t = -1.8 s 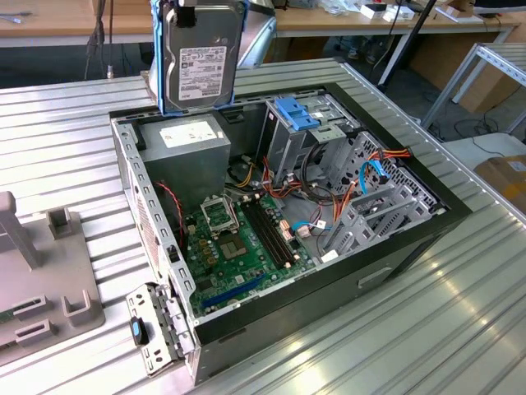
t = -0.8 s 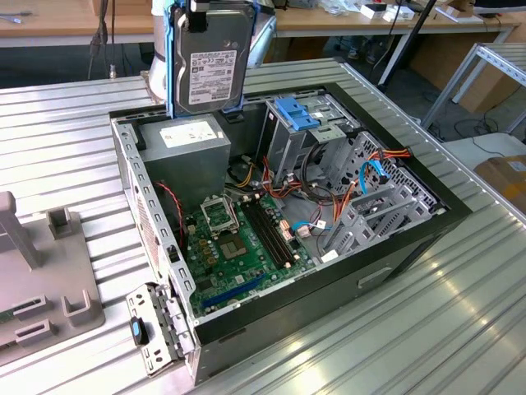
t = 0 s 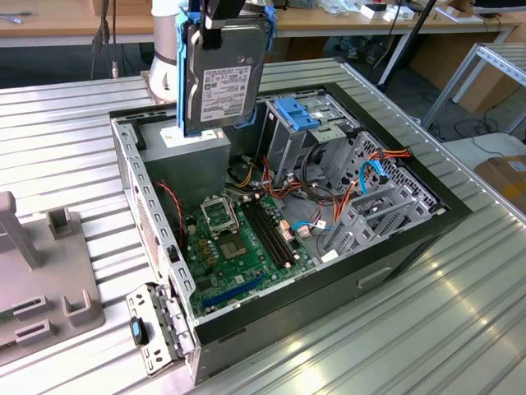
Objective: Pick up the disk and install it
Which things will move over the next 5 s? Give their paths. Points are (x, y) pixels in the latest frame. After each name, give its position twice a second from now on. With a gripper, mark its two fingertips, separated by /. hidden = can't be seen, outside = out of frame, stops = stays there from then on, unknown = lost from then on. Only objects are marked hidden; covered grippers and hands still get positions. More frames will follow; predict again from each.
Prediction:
hard disk in blue caddy: (224, 72) (234, 84) (244, 95) (255, 108) (267, 123) (277, 138) (286, 151) (292, 161) (295, 166) (305, 165) (317, 162)
gripper: (201, 33)/(210, 46) (214, 50)/(225, 64) (221, 58)/(233, 73) (230, 69)/(242, 85) (243, 85)/(256, 102) (254, 99)/(268, 117) (263, 111)/(278, 131) (273, 123)/(288, 143) (275, 125)/(290, 146) (282, 124)/(298, 144) (305, 119)/(322, 139)

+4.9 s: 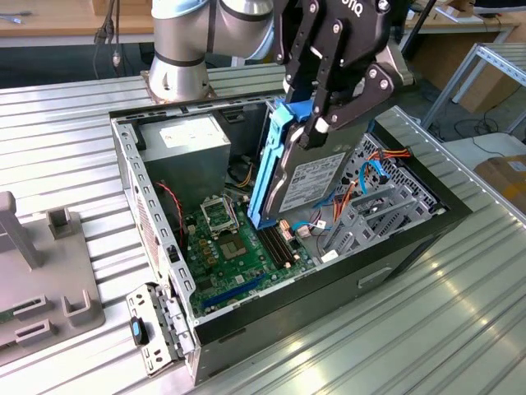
hard disk in blue caddy: (313, 163) (332, 157) (351, 152) (370, 146) (385, 143) (395, 143) (404, 143) (411, 145) (408, 153) (407, 156) (406, 158)
gripper: (300, 120)/(316, 140) (324, 115)/(340, 134) (348, 111)/(365, 128) (374, 106)/(390, 122) (390, 103)/(406, 119) (406, 99)/(423, 115) (417, 98)/(434, 113) (425, 105)/(442, 121) (419, 115)/(435, 131) (416, 119)/(432, 134) (415, 120)/(431, 135)

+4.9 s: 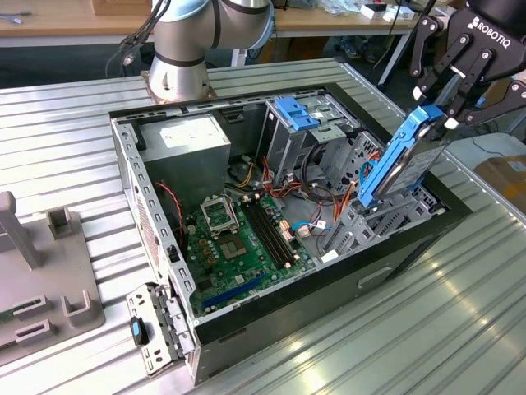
hard disk in blue caddy: (406, 157) (404, 159) (403, 161) (401, 163) (400, 165) (399, 166) (399, 167) (398, 168) (398, 169) (397, 170) (394, 175)
gripper: (415, 119)/(431, 134) (412, 124)/(428, 139) (410, 126)/(426, 142) (410, 128)/(425, 143) (409, 128)/(425, 143) (408, 130)/(423, 145) (407, 131)/(422, 146) (408, 131)/(423, 147) (407, 133)/(422, 149) stops

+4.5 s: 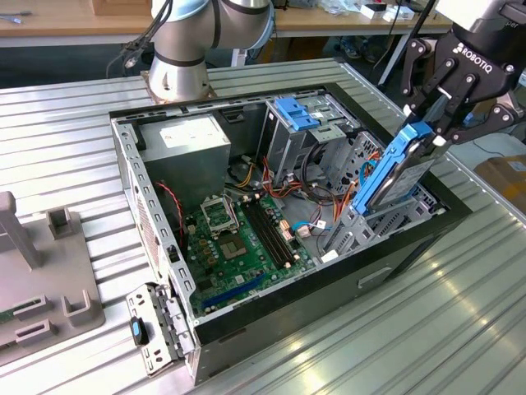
hard disk in blue caddy: (397, 170) (394, 175) (390, 180) (387, 185) (384, 190) (379, 197) (375, 203) (371, 209) (370, 211) (367, 214) (365, 219)
gripper: (406, 135)/(421, 150) (405, 136)/(420, 151) (400, 143)/(415, 158) (396, 150)/(410, 165) (391, 158)/(405, 173) (388, 164)/(402, 178) (383, 172)/(396, 187) (378, 180)/(391, 195) (376, 183)/(389, 198) stops

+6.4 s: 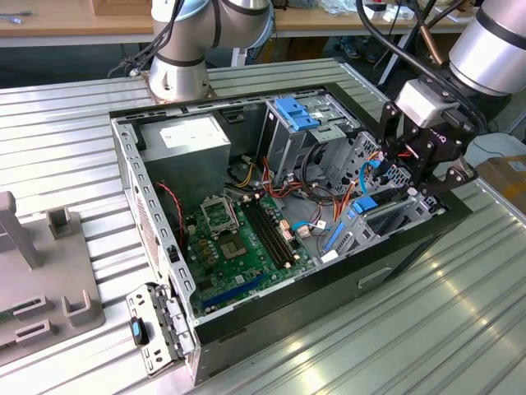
gripper: (382, 175)/(401, 197) (384, 172)/(402, 193) (382, 170)/(400, 191) (382, 170)/(400, 190) (381, 169)/(399, 190) (381, 166)/(399, 186) (381, 162)/(399, 182) (381, 159)/(399, 178) (382, 156)/(400, 175) stops

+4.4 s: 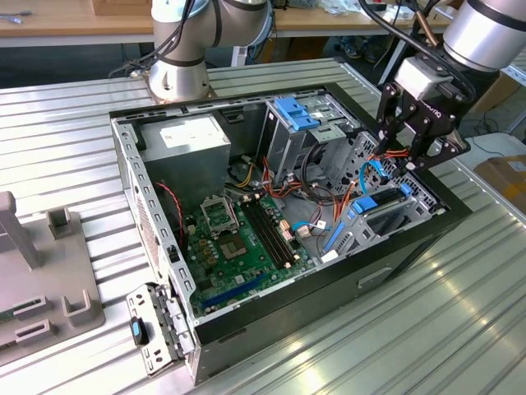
gripper: (383, 154)/(400, 173) (382, 153)/(400, 172) (390, 150)/(409, 168) (391, 150)/(411, 168) (392, 150)/(412, 166) (391, 150)/(413, 166) (389, 151)/(413, 164) (389, 152)/(413, 164) stops

